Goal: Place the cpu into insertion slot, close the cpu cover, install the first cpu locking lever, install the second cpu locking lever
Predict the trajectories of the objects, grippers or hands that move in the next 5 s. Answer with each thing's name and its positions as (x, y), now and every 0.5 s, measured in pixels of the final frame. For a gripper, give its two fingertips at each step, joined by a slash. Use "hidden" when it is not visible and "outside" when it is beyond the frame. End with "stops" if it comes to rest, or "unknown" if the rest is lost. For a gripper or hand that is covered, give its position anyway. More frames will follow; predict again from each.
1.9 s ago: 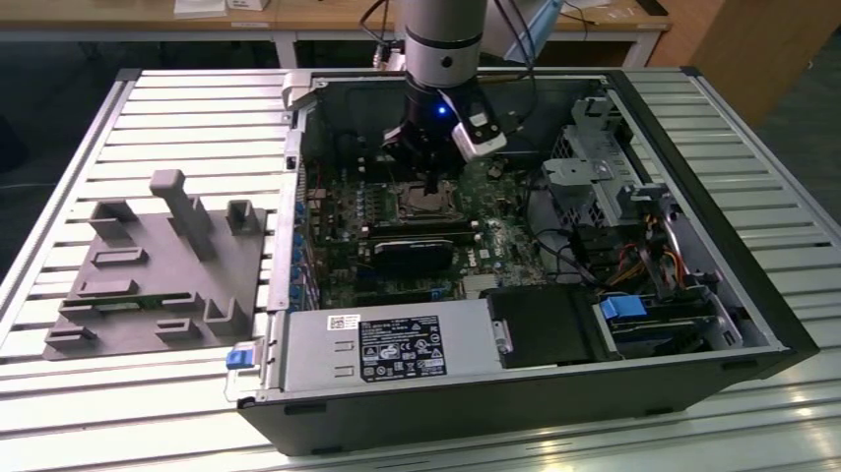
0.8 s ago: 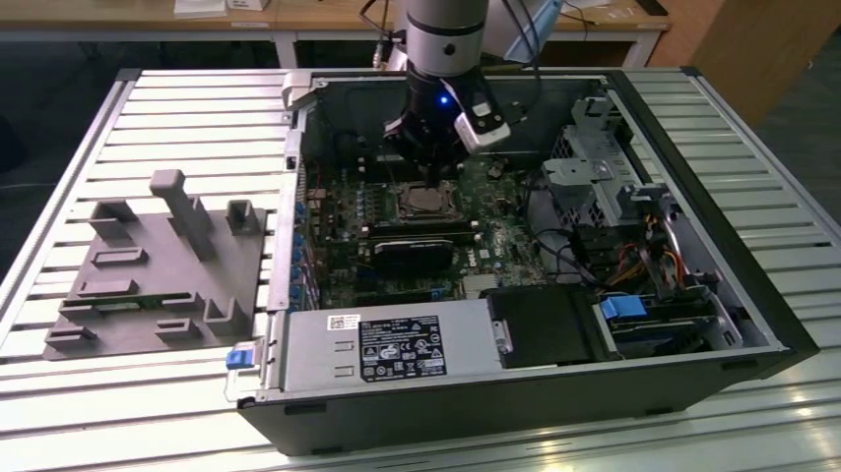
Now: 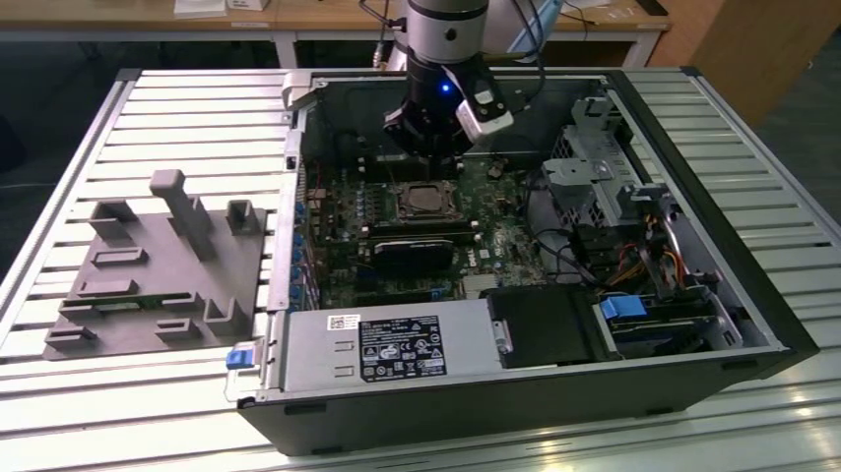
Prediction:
gripper: (434, 183)/(434, 183) (434, 183)/(434, 183) (434, 183)/(434, 183) (432, 183)/(432, 183) (426, 183)/(426, 183) (417, 184)/(416, 184) (407, 185)/(407, 185) (400, 185)/(400, 185) (395, 185)/(395, 185) (389, 182)/(389, 182) (383, 179)/(383, 179)

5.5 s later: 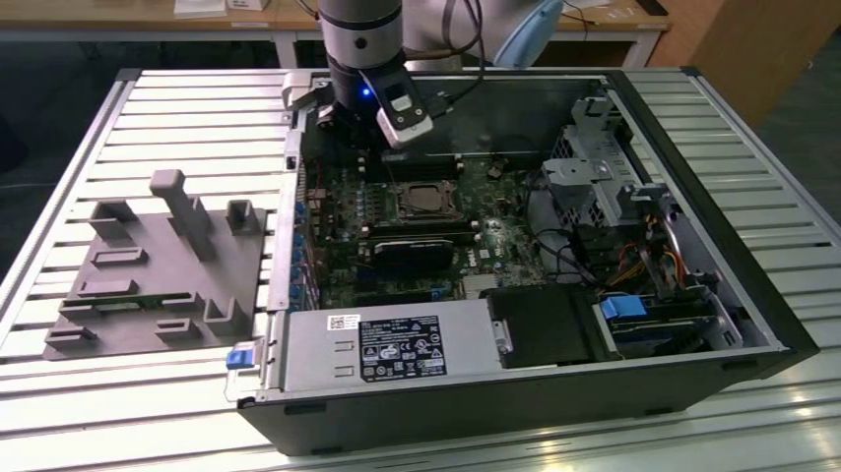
metal cpu locking lever: (389, 170) (389, 170) (389, 170) (389, 170) (389, 170) (392, 169) (396, 169) (403, 168) (414, 172) stops
gripper: (380, 173)/(380, 173) (377, 168)/(377, 168) (375, 166)/(375, 166) (374, 160)/(374, 160) (376, 161)/(376, 161) (383, 161)/(383, 161) (392, 161)/(392, 161) (401, 161)/(401, 161) (408, 161)/(408, 161) (416, 161)/(416, 161) (419, 161)/(419, 161)

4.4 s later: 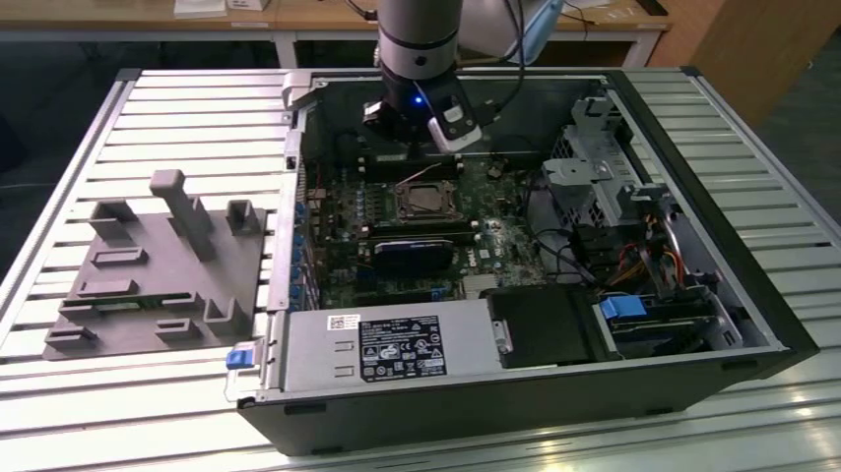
gripper: (415, 161)/(415, 161) (419, 161)/(419, 161) (419, 161)/(419, 161) (421, 162)/(420, 162) (425, 163)/(425, 163) (430, 163)/(430, 163) (432, 166)/(432, 166) stops

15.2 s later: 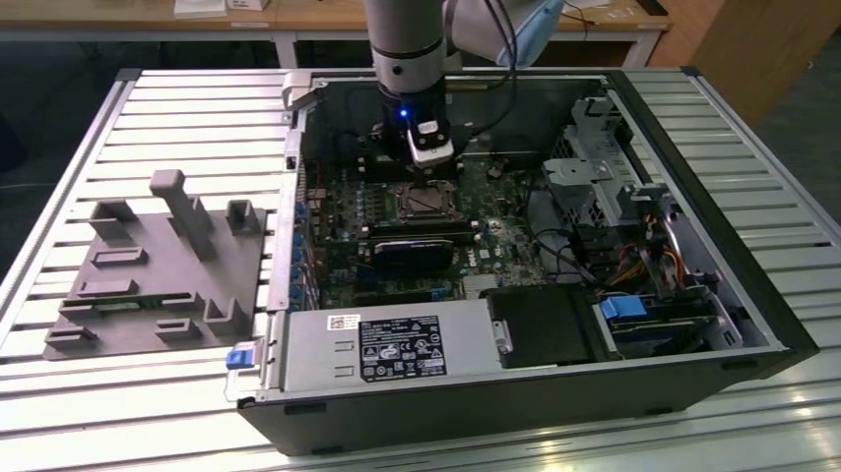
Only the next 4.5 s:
gripper: (423, 187)/(423, 187) (424, 190)/(423, 190) (424, 193)/(424, 193) (425, 199)/(425, 199) (426, 203)/(426, 203) (426, 205)/(426, 205) (426, 204)/(426, 204) (427, 199)/(427, 199) stops

